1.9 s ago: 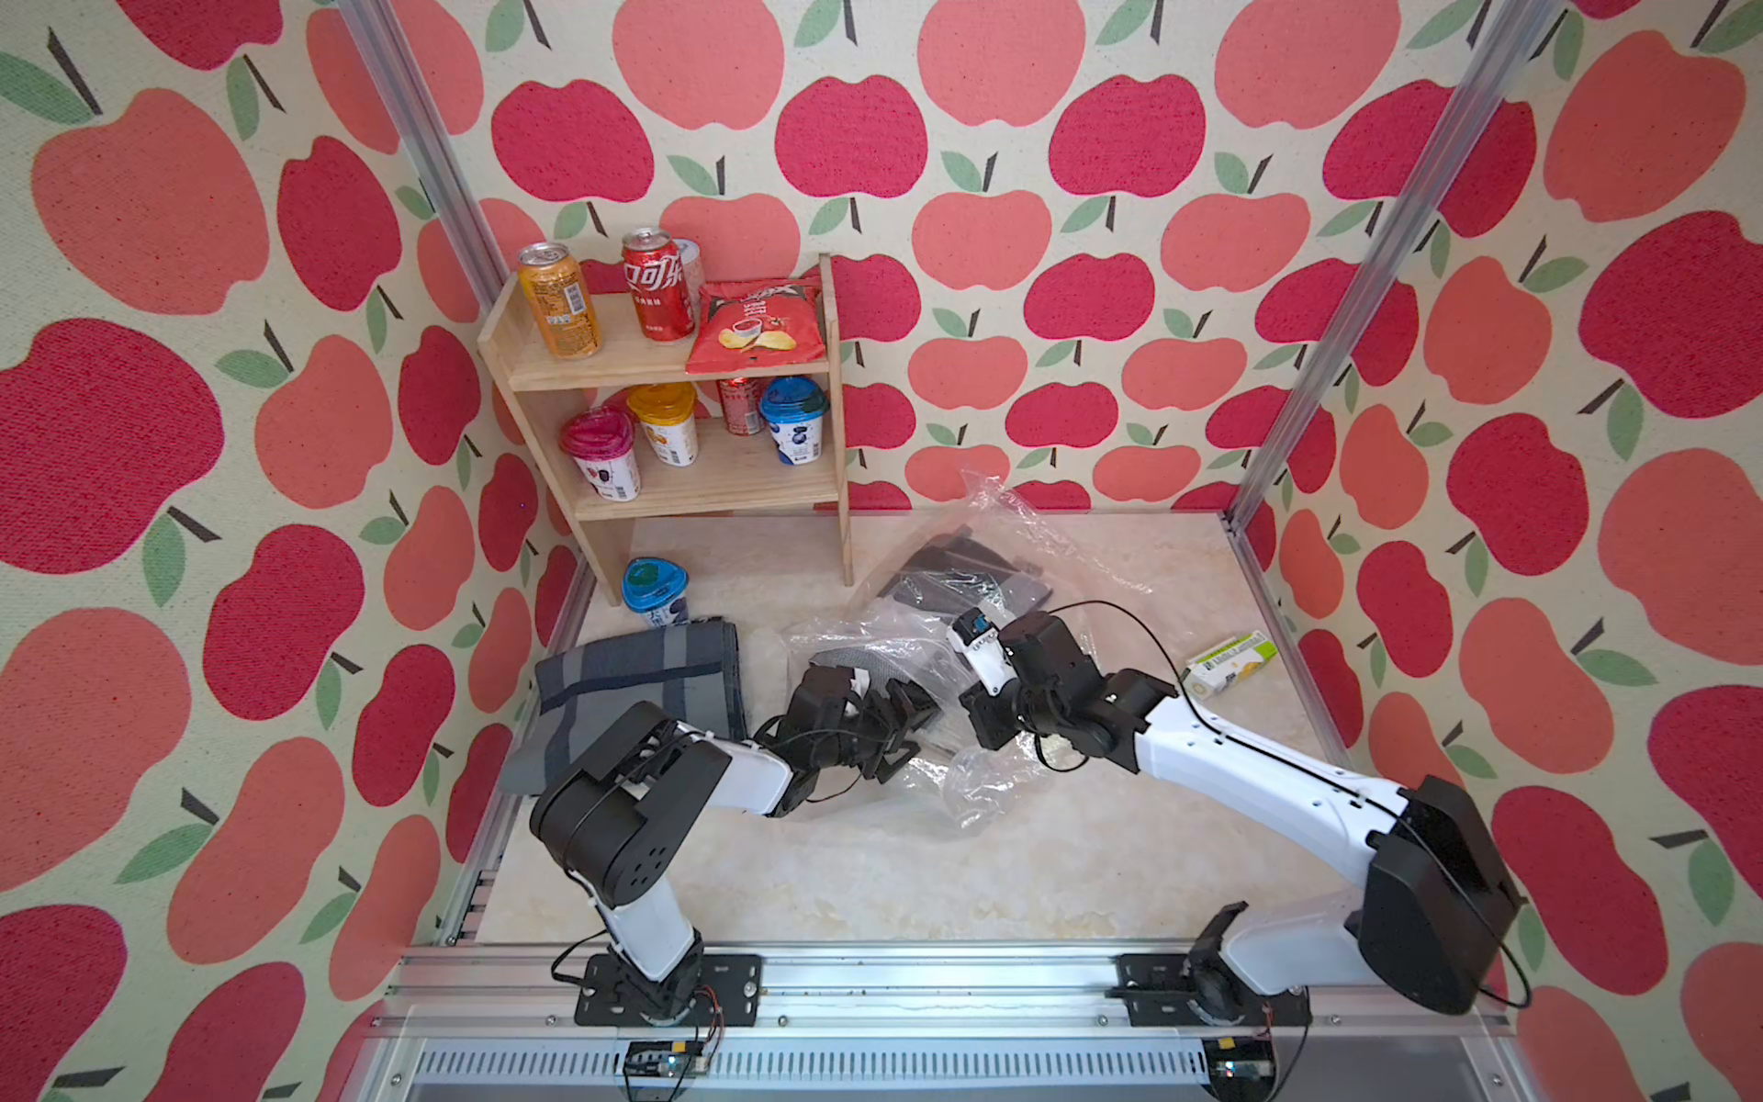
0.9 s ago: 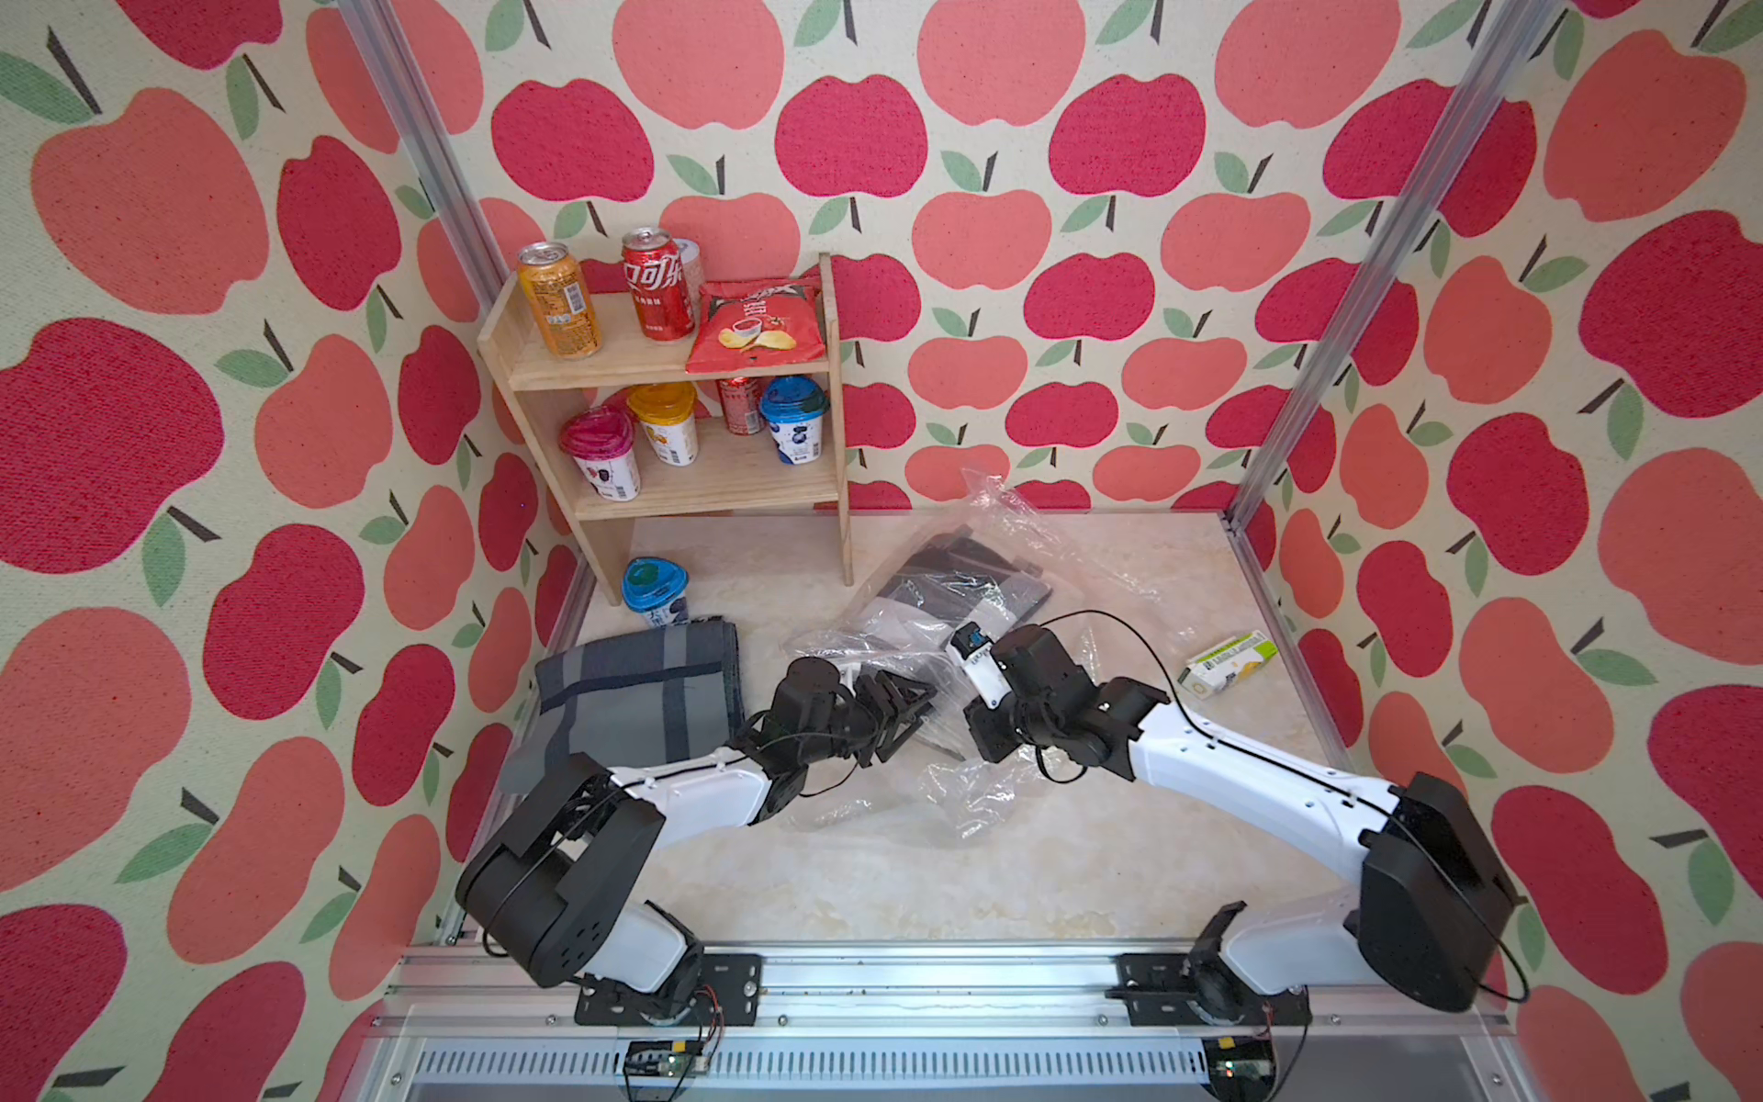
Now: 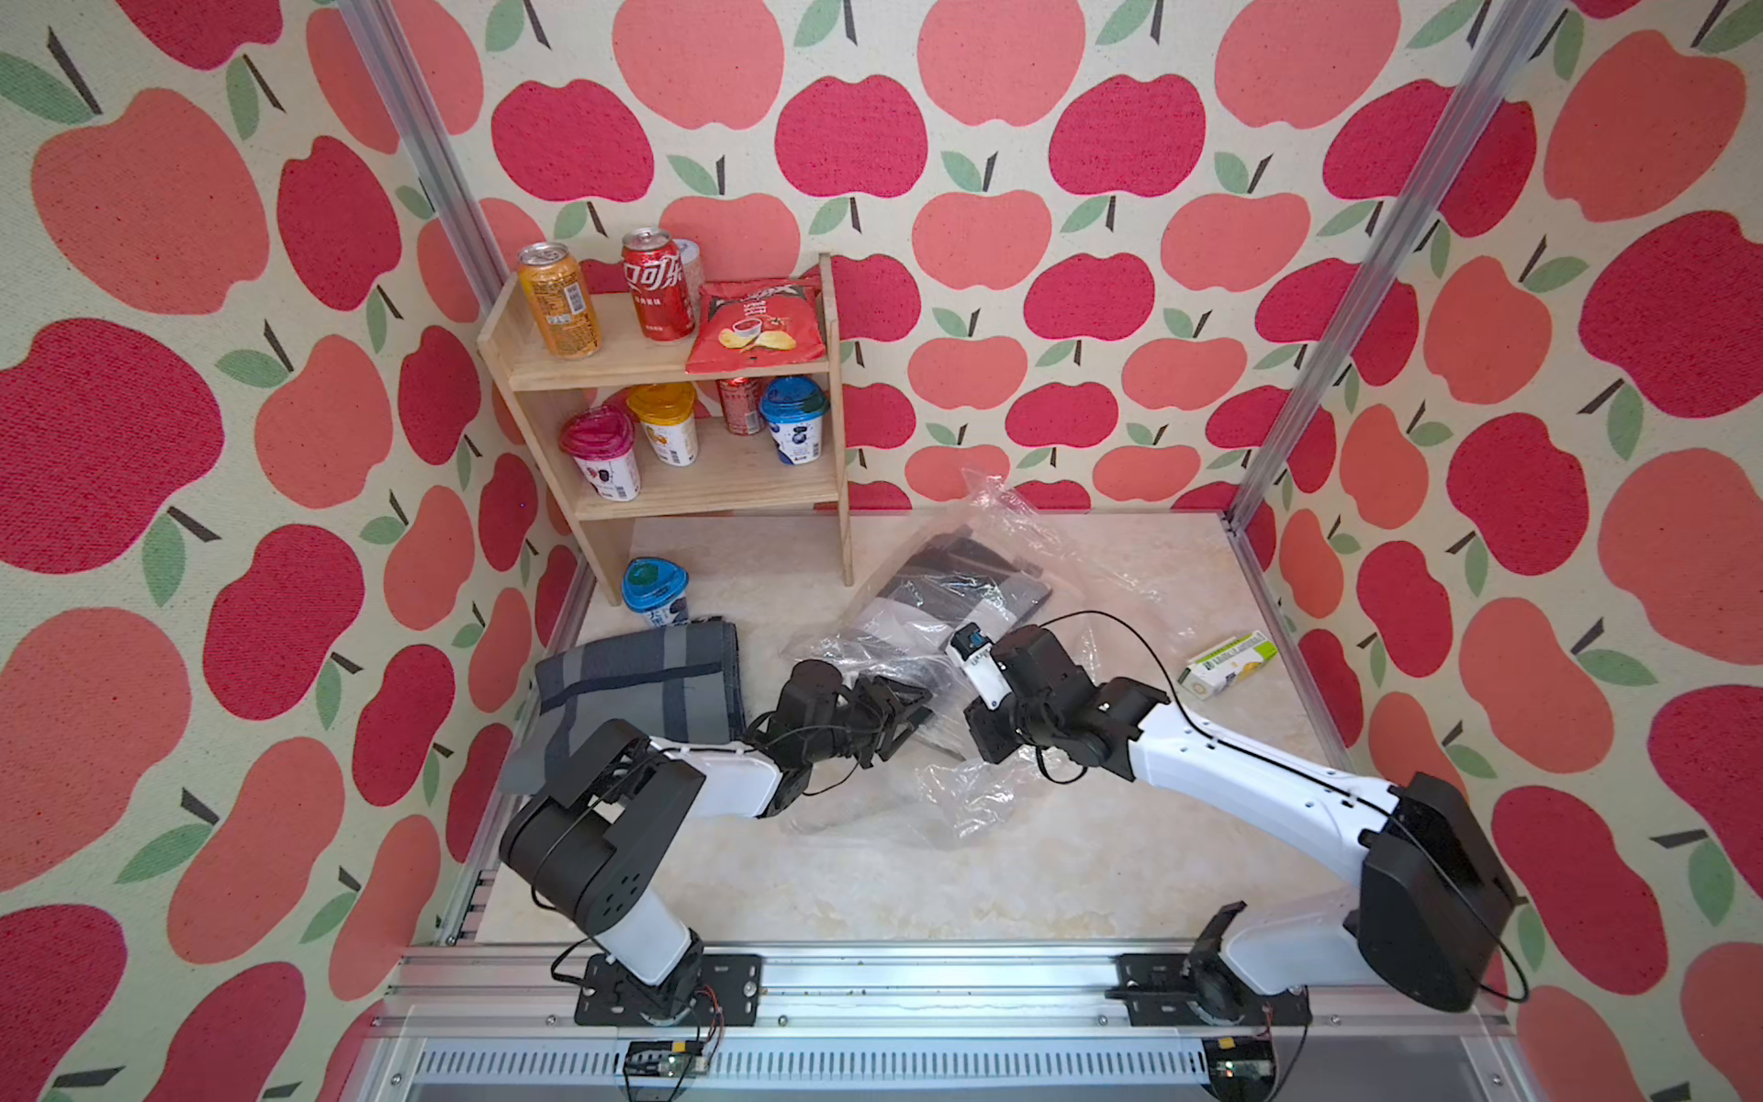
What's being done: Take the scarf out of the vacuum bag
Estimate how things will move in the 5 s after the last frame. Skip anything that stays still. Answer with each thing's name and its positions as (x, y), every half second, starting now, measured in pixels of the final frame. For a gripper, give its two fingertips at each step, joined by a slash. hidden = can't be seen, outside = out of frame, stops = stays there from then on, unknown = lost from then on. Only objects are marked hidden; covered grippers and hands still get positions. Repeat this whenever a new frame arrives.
black and white checked scarf: (948, 601) (948, 601) (945, 601) (945, 601) (941, 604) (932, 611) (917, 623) (917, 628) (924, 620) (932, 611) (933, 608)
robot's left gripper: (919, 720)/(928, 694) (919, 717)/(928, 692) (918, 718)/(926, 697) (922, 716)/(924, 712) (912, 701)/(913, 697) (901, 710)/(902, 706) (875, 718)/(876, 714) (880, 708)/(881, 704) (909, 658)/(910, 654) (896, 673)/(902, 656) (892, 683)/(893, 681)
robot's right gripper: (967, 715)/(968, 714) (971, 699)/(972, 698) (969, 682)/(970, 681) (975, 688)/(976, 688) (970, 695)/(971, 695) (963, 691)/(964, 690) (927, 704)/(962, 683) (952, 733)/(1004, 703) (953, 729)/(1003, 708) (927, 727)/(982, 703) (926, 722)/(984, 702)

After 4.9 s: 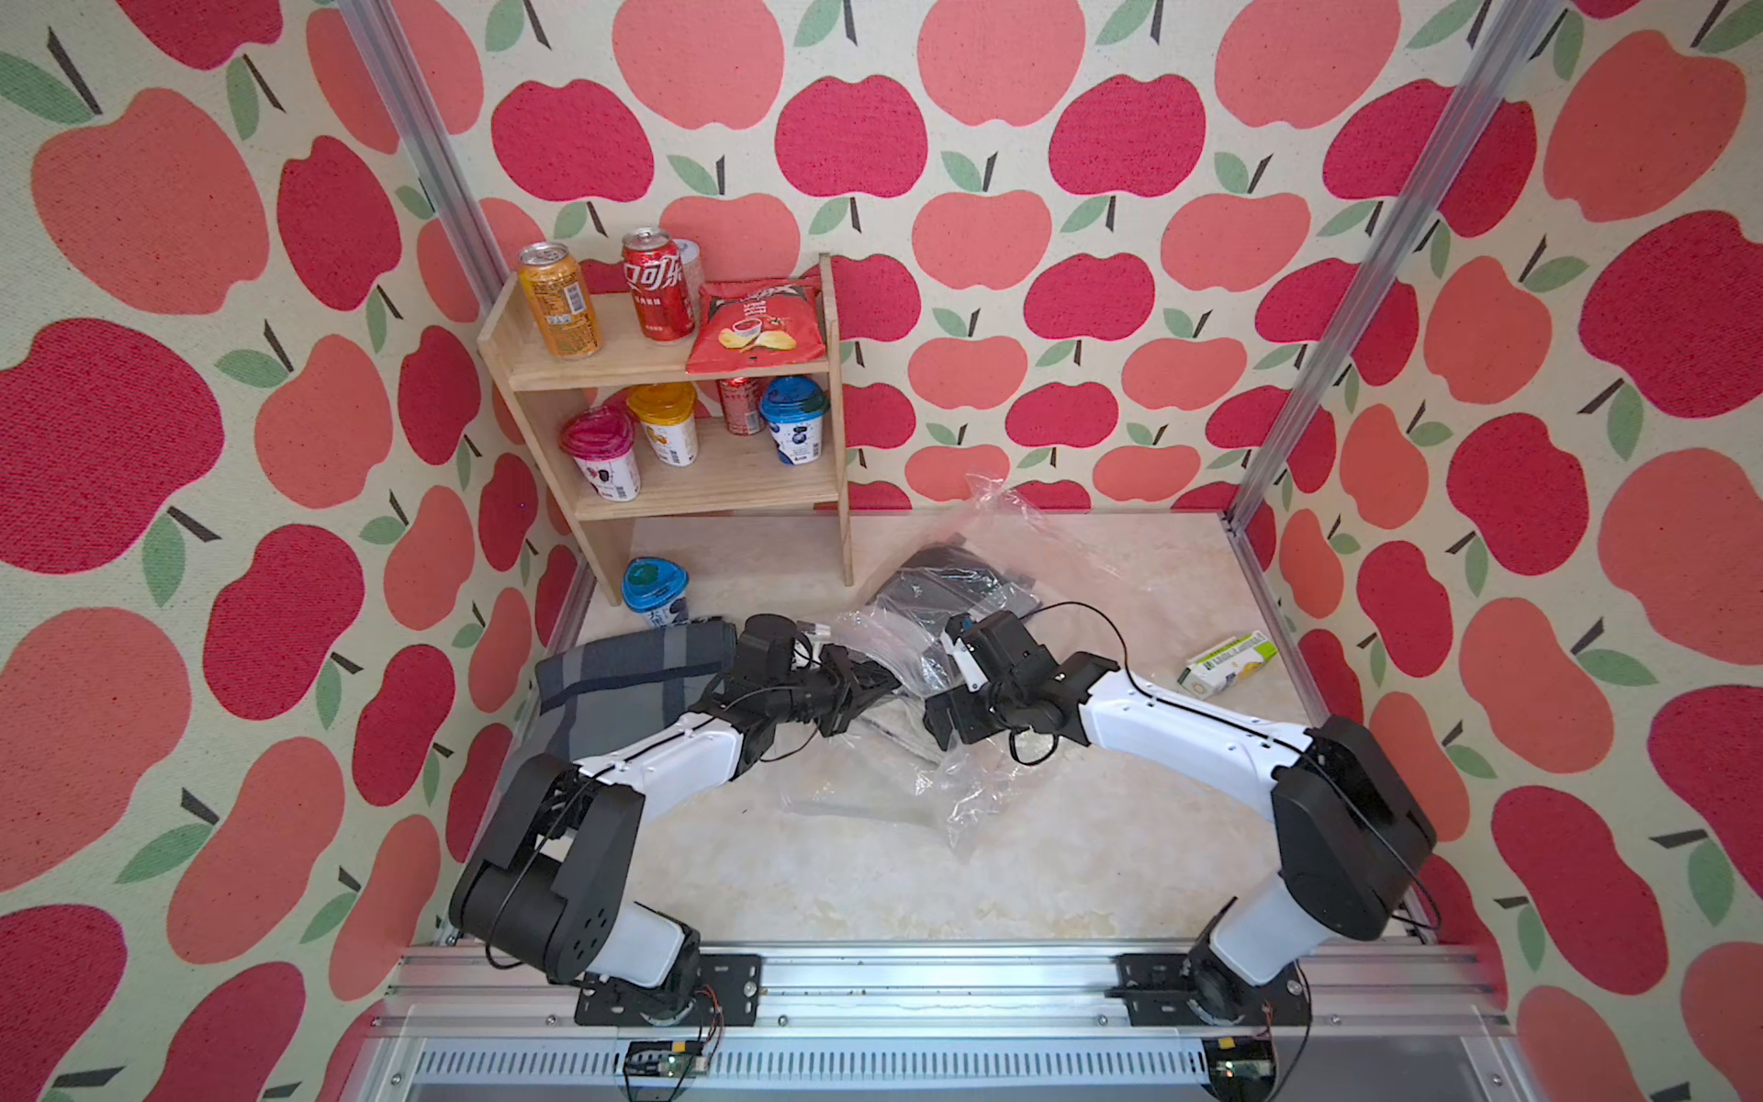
black and white checked scarf: (934, 609) (931, 606) (881, 617) (882, 618) (887, 625) (895, 625) (895, 625) (899, 624) (910, 618) (924, 615) (917, 635)
robot's left gripper: (892, 683)/(893, 680) (886, 687)/(888, 684) (863, 719)/(865, 716) (861, 722)/(863, 719) (863, 721)/(865, 719) (869, 705)/(871, 703) (873, 702)/(875, 700) (879, 688)/(880, 686) (889, 660)/(891, 657) (903, 674)/(905, 672) (876, 697)/(879, 695)
robot's right gripper: (926, 723)/(984, 701) (924, 708)/(981, 701) (912, 699)/(968, 696) (915, 694)/(973, 682) (951, 625)/(1010, 605) (1017, 589)/(1068, 621) (996, 563)/(1032, 605) (998, 569)/(1035, 612) (1035, 597)/(1077, 636) (1075, 611)/(1114, 653) (1077, 610)/(1114, 653)

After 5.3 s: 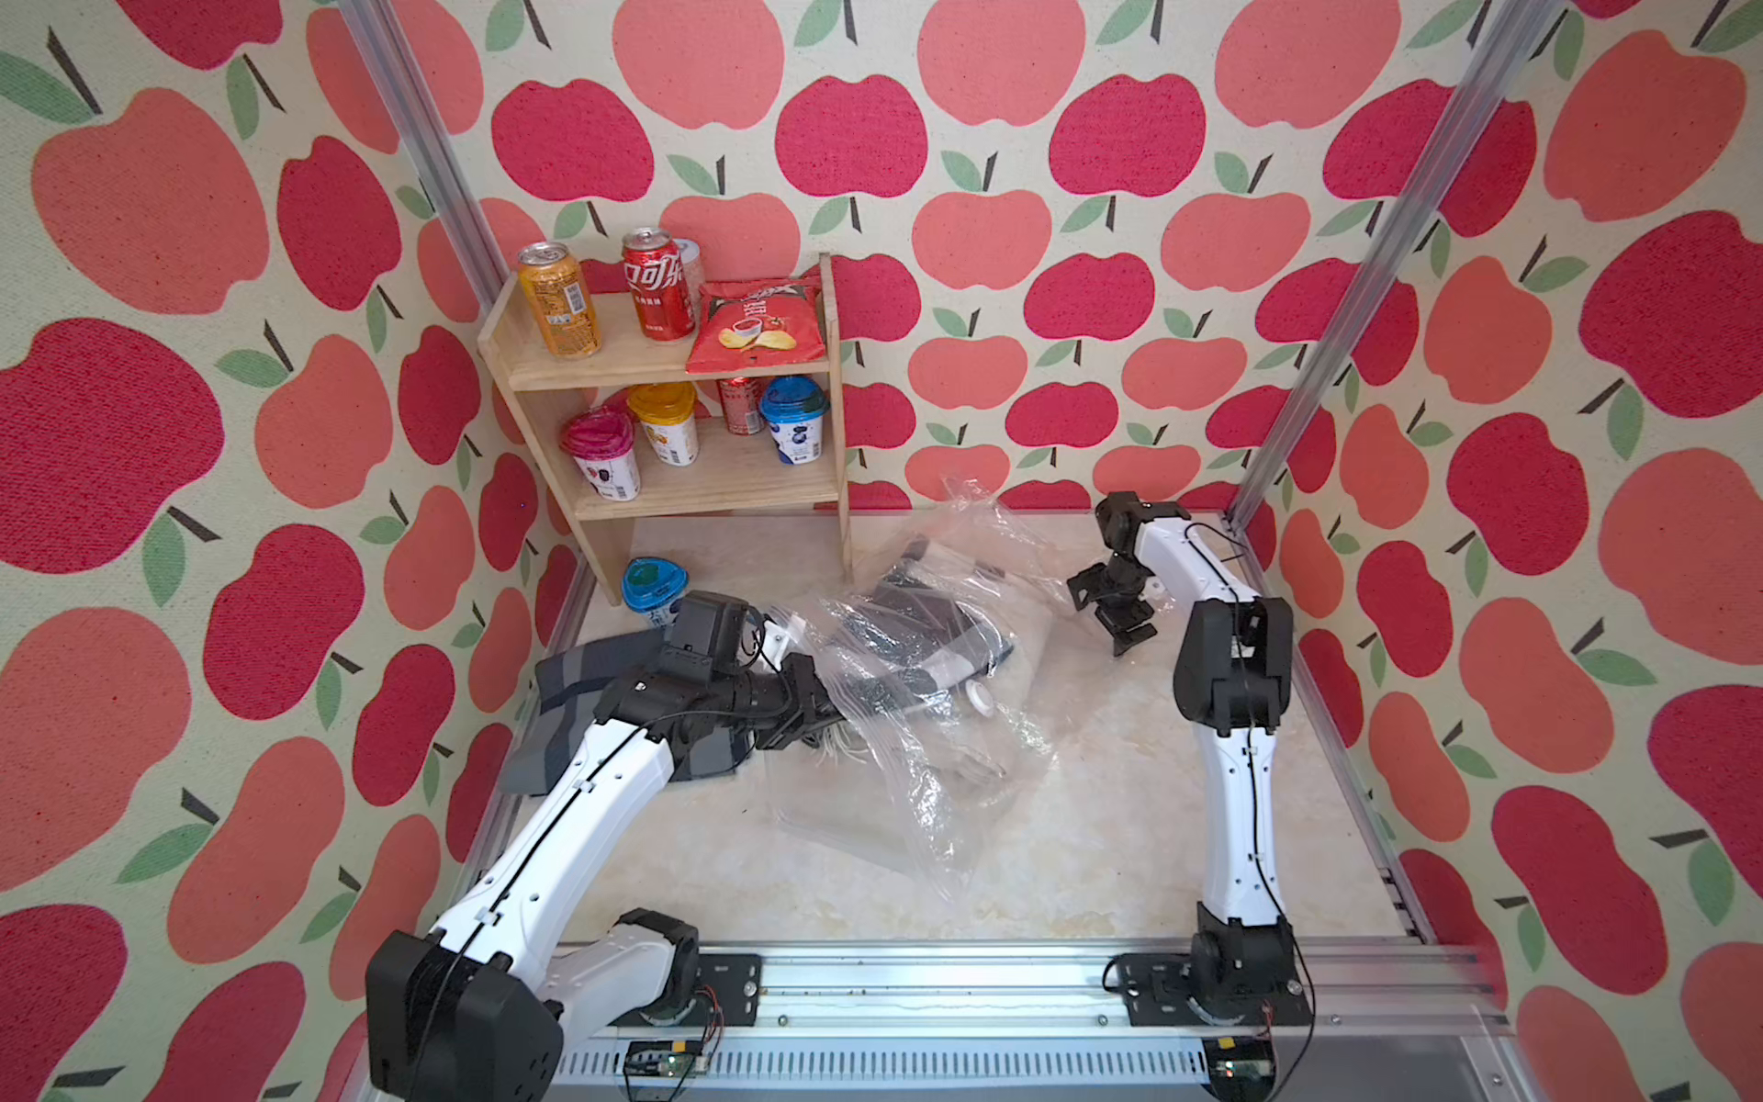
black and white checked scarf: (909, 647) (904, 652) (901, 651) (899, 650) (884, 645) (854, 653) (785, 661) (732, 673) (688, 664) (668, 661) (657, 688)
robot's left gripper: (852, 708)/(855, 706) (840, 708)/(842, 706) (843, 696)/(845, 694) (847, 678)/(850, 676) (822, 666)/(824, 664) (774, 671)/(777, 669) (724, 636)/(727, 634) (653, 628)/(657, 626) (608, 578)/(612, 577) (604, 566)/(608, 564) (568, 625)/(572, 623)
robot's right gripper: (1082, 611)/(1117, 655) (1074, 600)/(1120, 642) (968, 572)/(1023, 602) (950, 598)/(999, 632) (965, 589)/(1002, 636) stops

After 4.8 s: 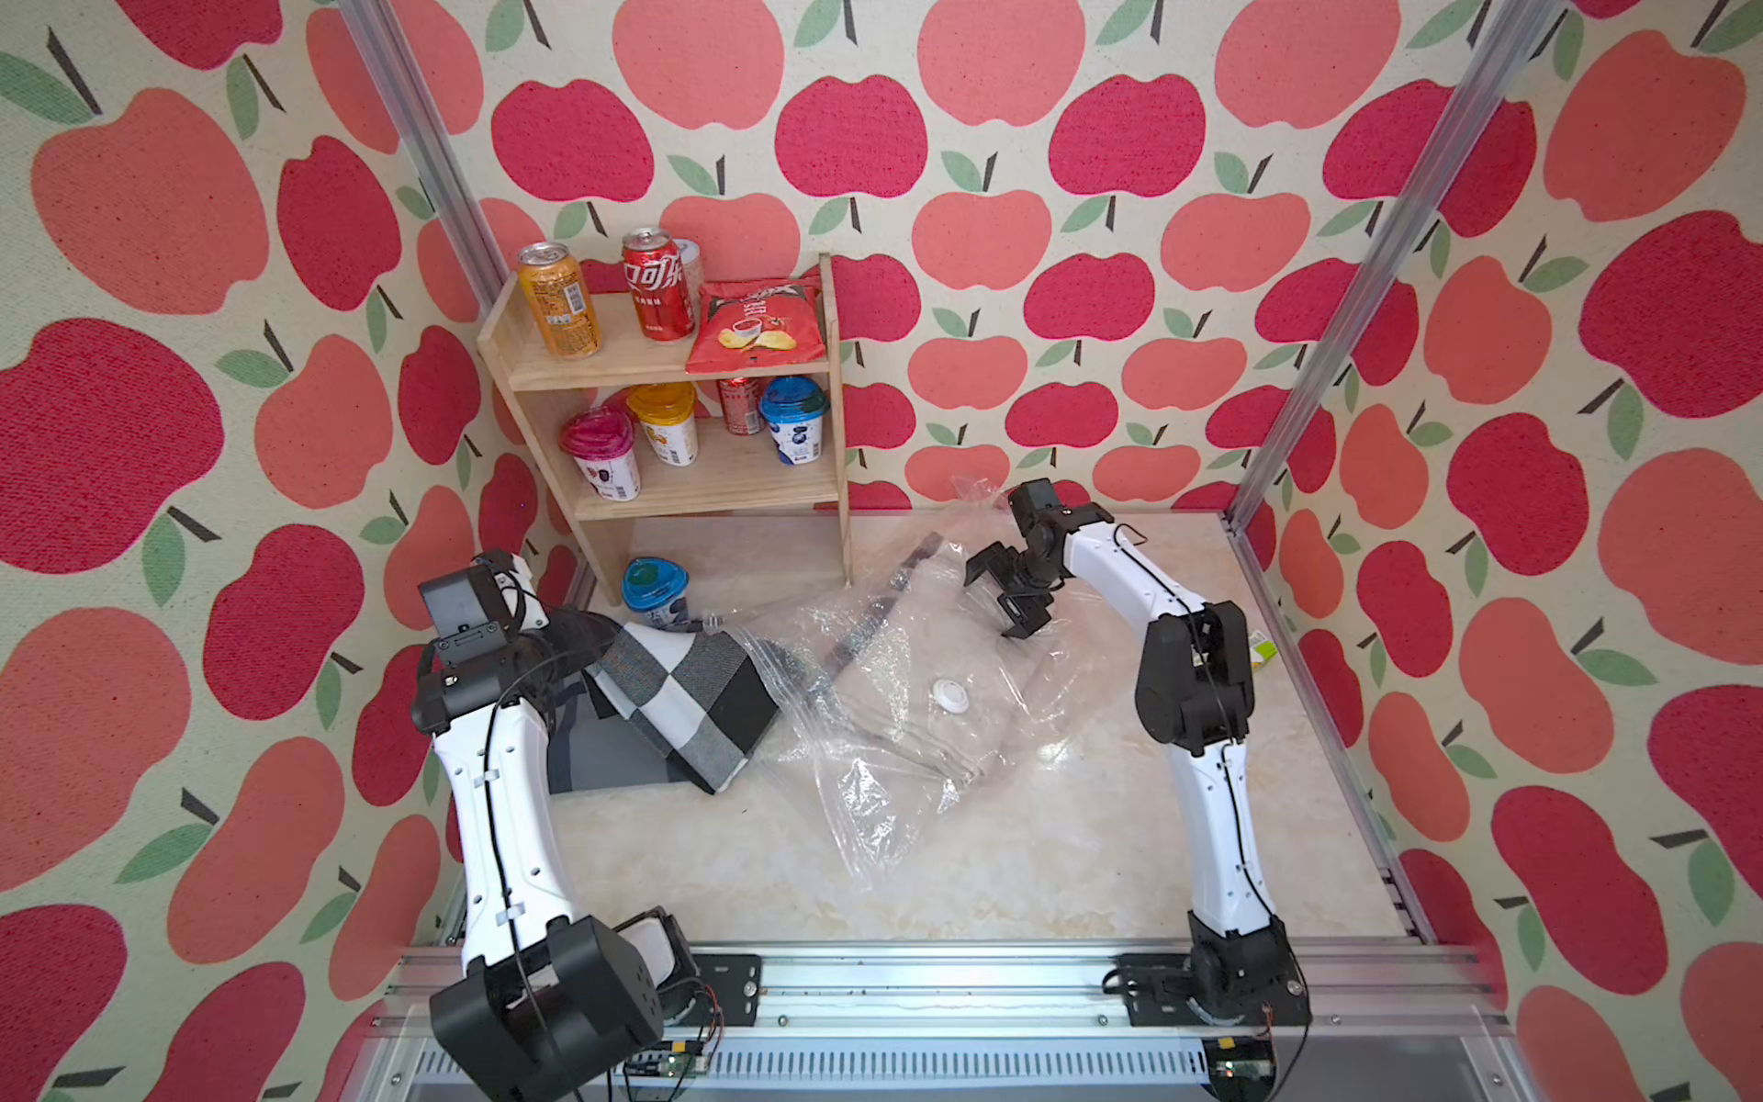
clear plastic vacuum bag: (923, 683) (923, 683) (923, 683) (924, 682) (926, 682) (925, 688) (926, 688) (934, 678) (928, 647) (964, 639) (1041, 625)
black and white checked scarf: (667, 694) (642, 678) (631, 697) stops
beige scarf: (931, 675) (931, 675) (931, 675) (932, 675) (935, 675) (937, 675) (938, 673) (942, 669) (945, 667) (961, 667) (1030, 656)
grey plaid fringed scarf: (917, 647) (917, 647) (917, 647) (917, 647) (917, 647) (917, 647) (919, 647) (923, 645) (926, 645) (939, 647) (1003, 636)
robot's left gripper: (573, 635)/(577, 633) (530, 595)/(535, 593) (490, 668)/(499, 661) (433, 688)/(499, 625) (620, 630)/(680, 594) (712, 672)/(768, 639) (661, 683)/(701, 632) (646, 708)/(665, 648) (642, 696)/(660, 639) (722, 686)/(753, 641) (797, 664)/(841, 635)
robot's right gripper: (968, 587)/(1004, 634) (969, 588)/(1004, 636) (970, 588)/(1004, 636) (969, 588)/(1006, 635) (982, 583)/(1031, 618) (953, 563)/(1016, 568) (783, 691)/(838, 633) (752, 762)/(791, 699) (866, 655)/(877, 646) (962, 613)/(970, 612) (1031, 584)/(1038, 584)

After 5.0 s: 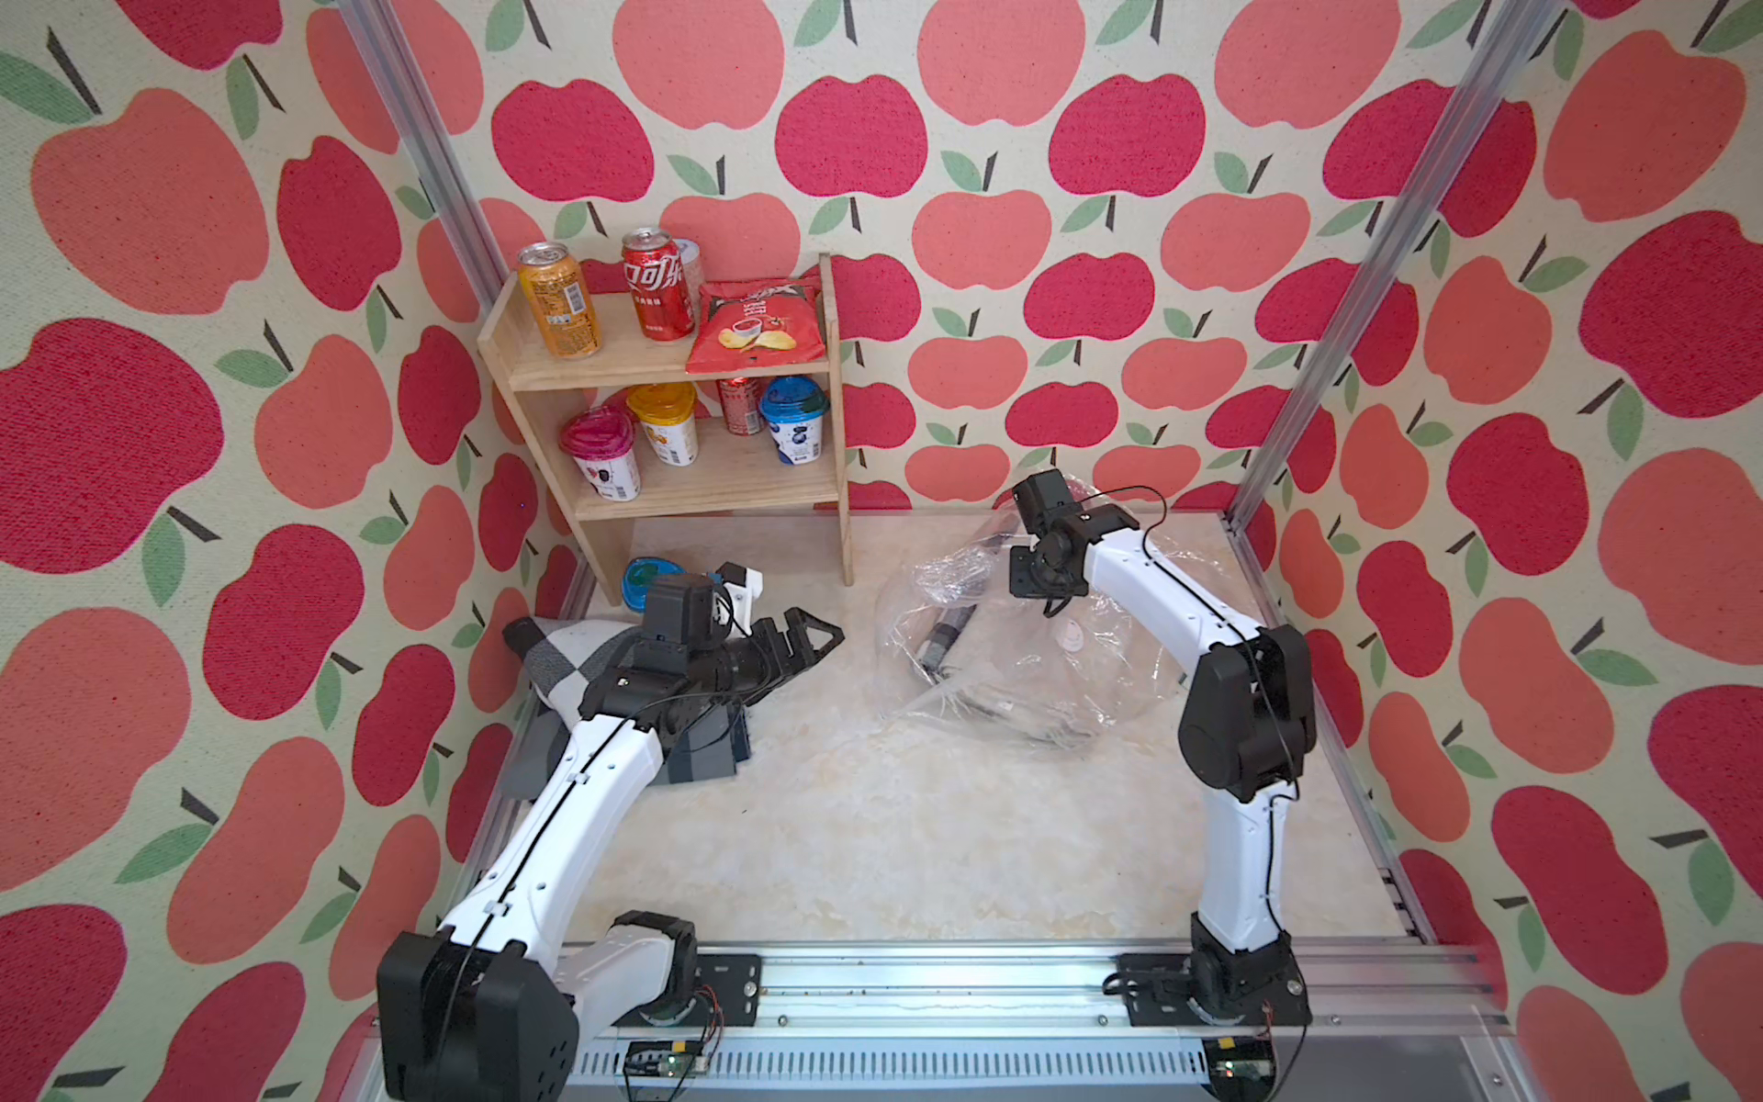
robot's left gripper: (797, 664)/(841, 635) (828, 655)/(875, 631) (817, 670)/(864, 643) (783, 665)/(824, 629) (782, 675)/(821, 639) (817, 671)/(851, 637) (898, 690)/(930, 656) (916, 691)/(949, 663) (923, 682)/(948, 666) (924, 676)/(954, 665) (928, 668)/(959, 661)
robot's right gripper: (1031, 584)/(1038, 584) (957, 502)/(962, 504) (907, 604)/(972, 586) (894, 704)/(937, 649) (929, 662)/(930, 661) (923, 576)/(924, 576) (938, 634)/(940, 633) (957, 665)/(958, 665) stops

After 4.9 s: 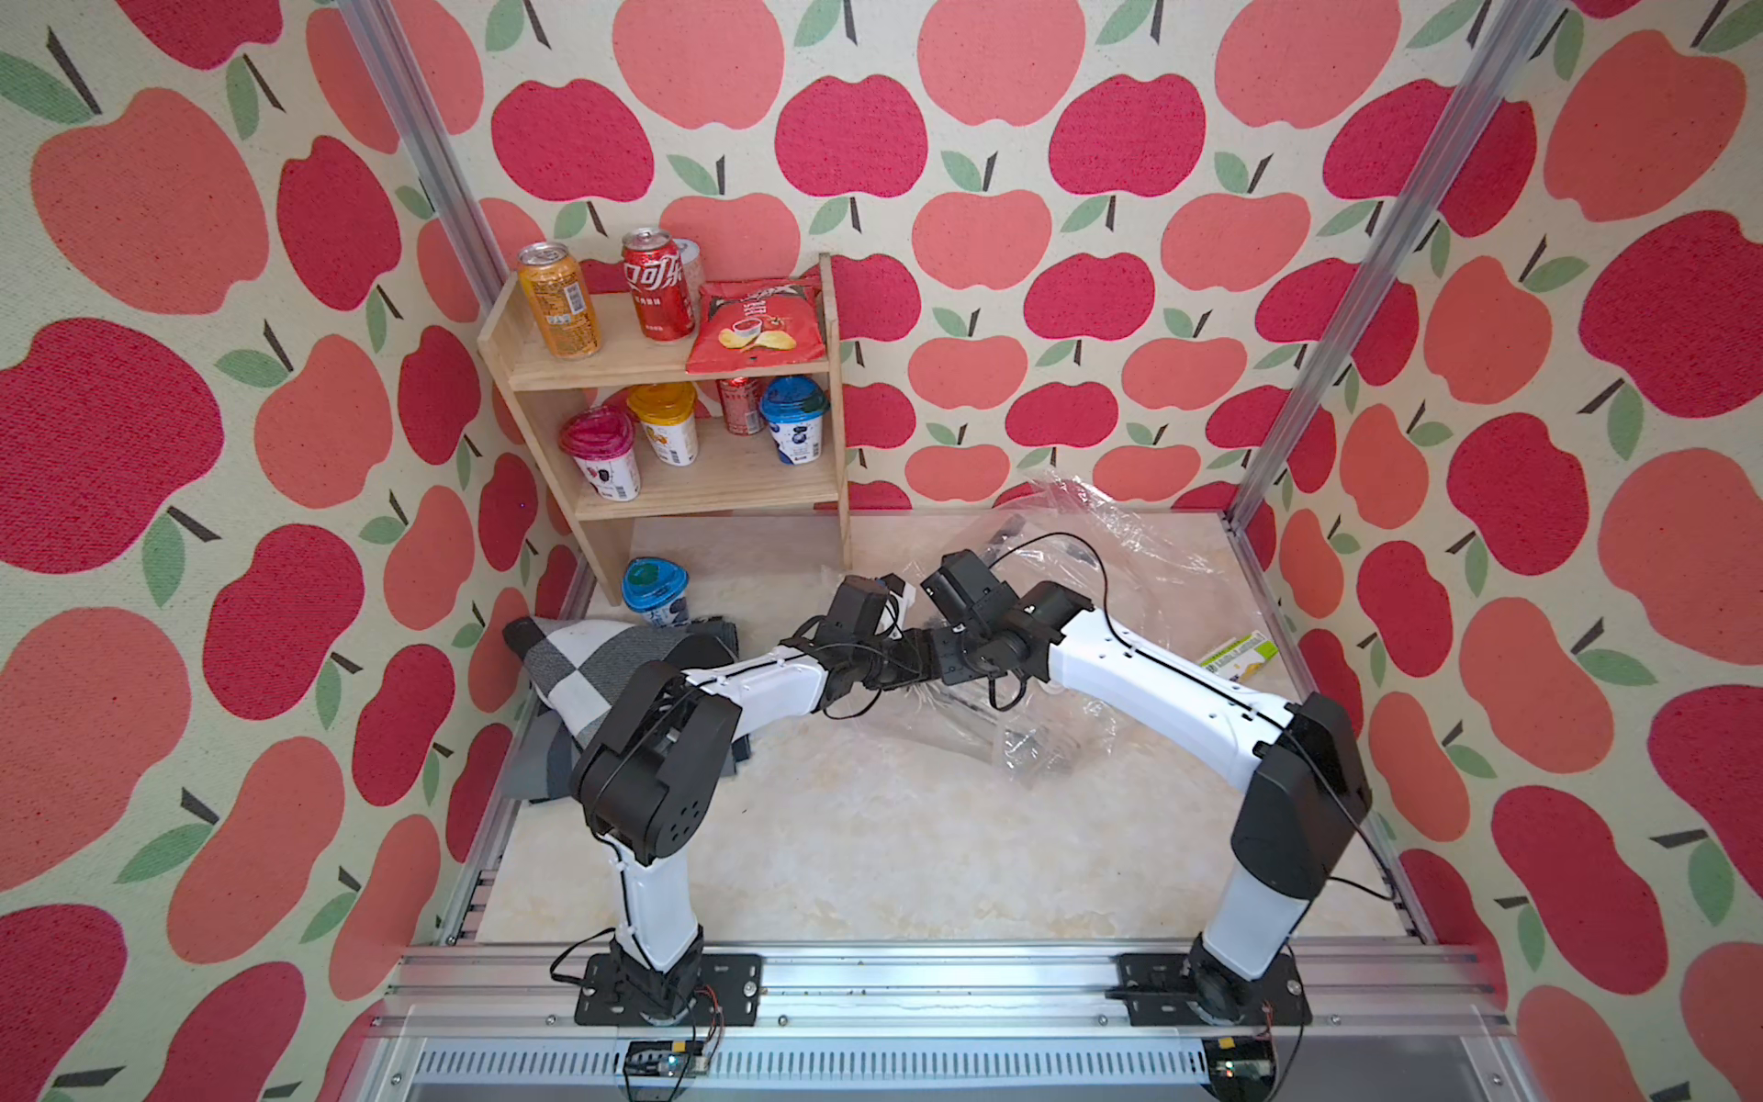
clear plastic vacuum bag: (1058, 625) (1058, 625) (1059, 625) (1061, 625) (1066, 620) (1066, 620) (1052, 623) (1047, 623) (1030, 628) (1014, 628) (1012, 630)
beige scarf: (1033, 656) (1033, 656) (1033, 656) (1033, 656) (1033, 656) (1019, 667) (967, 667) (923, 664) (826, 672) (757, 664) (704, 660)
grey plaid fringed scarf: (1005, 642) (1005, 642) (1005, 642) (1005, 642) (1005, 642) (1005, 642) (1005, 647) (1000, 653) (986, 664) (972, 667) (970, 667)
robot's left gripper: (930, 666)/(960, 659) (930, 654)/(961, 650) (945, 676)/(968, 674) (968, 674)/(971, 674) (964, 658)/(967, 658) (948, 649)/(951, 649) (892, 614)/(894, 613) (839, 602)/(841, 601) (759, 606)/(762, 605) (694, 599)/(697, 599) (625, 598)/(629, 597)
robot's right gripper: (960, 653)/(961, 653) (964, 655)/(966, 655) (968, 657)/(969, 657) (967, 658)/(968, 658) (973, 639)/(974, 639) (974, 604)/(976, 604) (964, 601)/(965, 601) (959, 606)/(960, 606) (941, 620)/(942, 620) stops

